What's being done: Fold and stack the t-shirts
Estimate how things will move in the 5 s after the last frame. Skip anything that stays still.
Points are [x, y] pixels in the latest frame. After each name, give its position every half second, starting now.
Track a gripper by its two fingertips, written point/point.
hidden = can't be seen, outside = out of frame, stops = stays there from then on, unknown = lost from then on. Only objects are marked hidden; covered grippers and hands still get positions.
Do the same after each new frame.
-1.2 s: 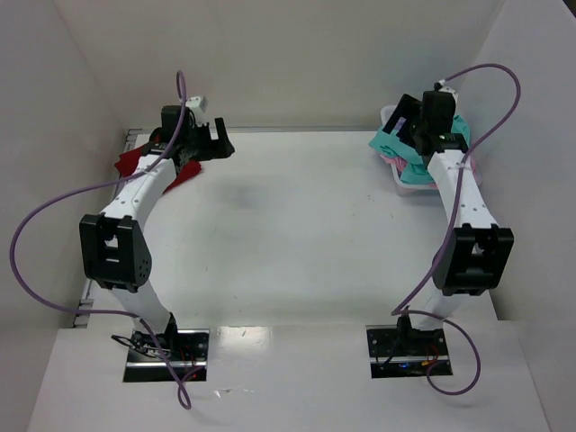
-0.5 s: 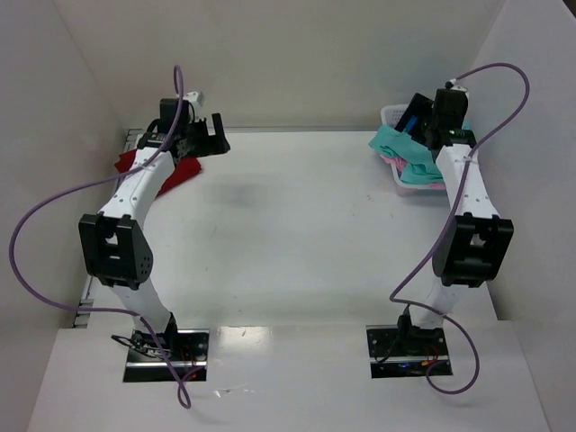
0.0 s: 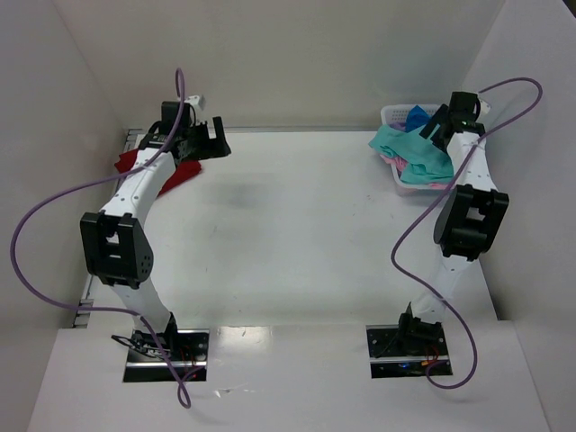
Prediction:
teal t-shirt: [418, 151] [418, 151] [412, 148] [389, 143] [355, 152] [338, 140] [251, 123] [243, 148] [243, 155] [301, 199] [312, 213]
robot's left gripper: [202, 155]/[229, 151] [201, 160]/[227, 155] [211, 158]/[234, 154] [274, 154]/[285, 162] [317, 149]/[329, 162] [289, 126]/[289, 126] [201, 54]/[201, 54] [195, 64]/[195, 64] [251, 54]/[251, 54] [323, 149]/[324, 150] [304, 152]/[324, 170]
robot's right gripper: [428, 138]/[452, 154] [432, 152]/[441, 159] [429, 150]/[429, 150] [383, 91]/[383, 91] [345, 92]/[345, 92] [350, 89]/[350, 89] [332, 87]/[332, 87] [327, 126]/[333, 127] [333, 169]/[346, 170] [340, 164]/[366, 168] [346, 164]/[374, 169]

